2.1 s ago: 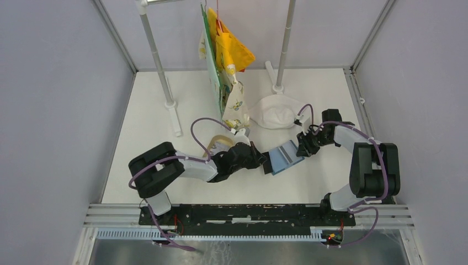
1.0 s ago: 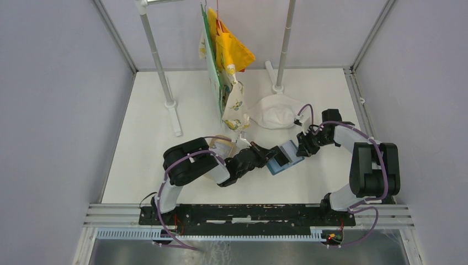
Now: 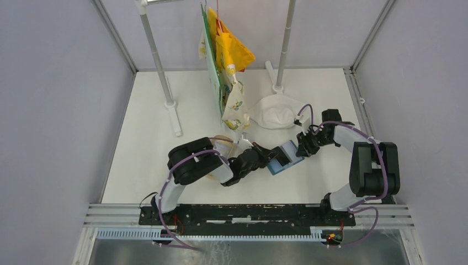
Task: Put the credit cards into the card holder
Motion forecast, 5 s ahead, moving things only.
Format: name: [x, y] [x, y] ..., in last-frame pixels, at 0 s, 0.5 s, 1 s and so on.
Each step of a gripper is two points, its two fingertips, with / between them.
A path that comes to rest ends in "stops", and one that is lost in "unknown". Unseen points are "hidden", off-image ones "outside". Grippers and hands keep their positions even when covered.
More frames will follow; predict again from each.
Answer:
black credit card: [281, 156] [283, 157] [285, 156] [287, 155] [287, 154] hidden hidden hidden hidden hidden [290, 146]
robot's right gripper: [296, 154]/[299, 152] [296, 154]/[298, 152] [296, 154]/[298, 152] [294, 148]/[297, 142] [283, 171]/[283, 170] [281, 161]/[281, 161] [284, 158]/[284, 158] [291, 155]/[291, 155] [289, 156]/[289, 156] [290, 153]/[290, 153] [290, 149]/[291, 147]

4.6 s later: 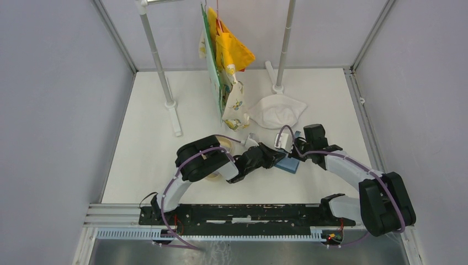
blue card holder: [290, 154] [289, 154] [289, 154] [289, 154] [289, 154] [289, 154] [281, 158] [275, 160] [276, 156] [280, 153] [282, 153]
black credit card: hidden [290, 146] [290, 146] [290, 146] [290, 146] [290, 146] [284, 151] [279, 155] hidden hidden hidden
robot's left gripper: [285, 155]/[285, 155] [283, 155]/[284, 154] [278, 142]/[280, 142] [235, 140]/[254, 144] [244, 159]/[258, 164] [266, 180]/[274, 183] [263, 174]/[275, 172] [260, 172]/[271, 166] [267, 159]/[277, 156] [280, 154]/[287, 153] [281, 154]/[282, 154]
robot's right gripper: [290, 151]/[290, 151] [293, 146]/[295, 140] [289, 143]/[297, 125] [295, 141]/[304, 126] [297, 148]/[305, 135] [296, 145]/[303, 136] [292, 158]/[295, 154] [289, 161]/[292, 157] [288, 162]/[291, 157] [291, 158]/[294, 152] [287, 147]/[287, 147]

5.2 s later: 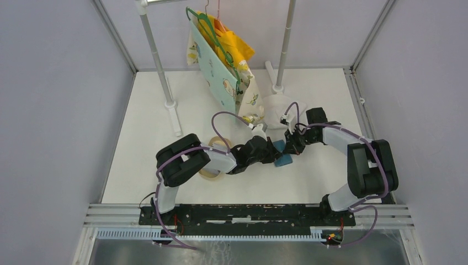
robot's left gripper: [281, 155]/[281, 155] [267, 141]/[276, 142] [270, 144]/[275, 145] [275, 160]/[277, 161] [277, 156]/[279, 156] stops
robot's right gripper: [283, 152]/[283, 152] [285, 151]/[285, 151] [285, 151]/[285, 151] [288, 155]/[288, 154] [289, 157]/[289, 156] [290, 158]/[290, 156] [294, 148]/[292, 135] [289, 145]/[287, 139] [289, 145]/[288, 142] [289, 143]/[289, 143] [288, 154]/[288, 154]

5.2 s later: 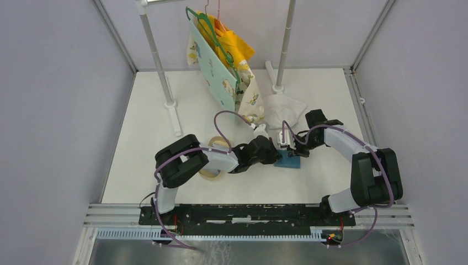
robot's left gripper: [281, 156]/[281, 156] [281, 156]/[281, 156] [281, 156]/[281, 156] [281, 156]/[281, 156] [281, 156]/[281, 156] [281, 157]/[281, 157] [285, 154]/[285, 154] [287, 154]/[287, 154] [285, 153]/[285, 153] [290, 152]/[290, 152] [288, 154]/[288, 154]

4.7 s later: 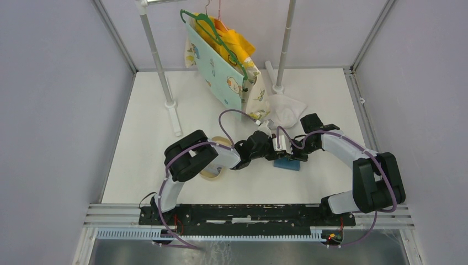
robot's left gripper: [289, 154]/[289, 154] [287, 154]/[287, 154] [287, 154]/[287, 154] [287, 154]/[287, 154] [287, 154]/[287, 154] [287, 155]/[287, 155] [286, 156]/[286, 156] [285, 156]/[285, 156] [287, 156]/[289, 156] [276, 153]/[276, 153] [266, 156]/[266, 156]
robot's right gripper: [288, 160]/[288, 160] [287, 161]/[287, 161] [286, 157]/[285, 153] [288, 155]/[288, 155] [288, 157]/[288, 157] [287, 158]/[287, 158] [287, 159]/[287, 159] [286, 159]/[286, 157] [288, 148]/[289, 144] [286, 158]/[287, 156] [285, 158]/[286, 156]

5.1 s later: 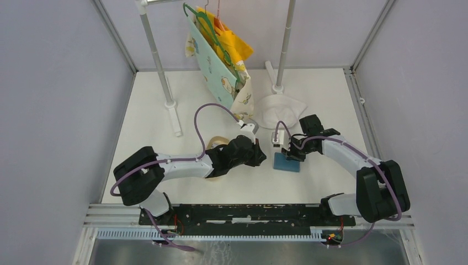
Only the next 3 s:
robot's left gripper: [265, 156]/[265, 156] [262, 157]/[262, 157] [264, 163]/[274, 164] [273, 163]/[277, 163] [267, 152]/[273, 152] [233, 126]/[251, 131] [199, 124]/[218, 127]
robot's right gripper: [286, 158]/[286, 157] [285, 159]/[286, 158] [290, 150]/[297, 130] [292, 151]/[300, 133] [296, 149]/[305, 131] [308, 112]/[327, 96] [305, 103]/[324, 90]

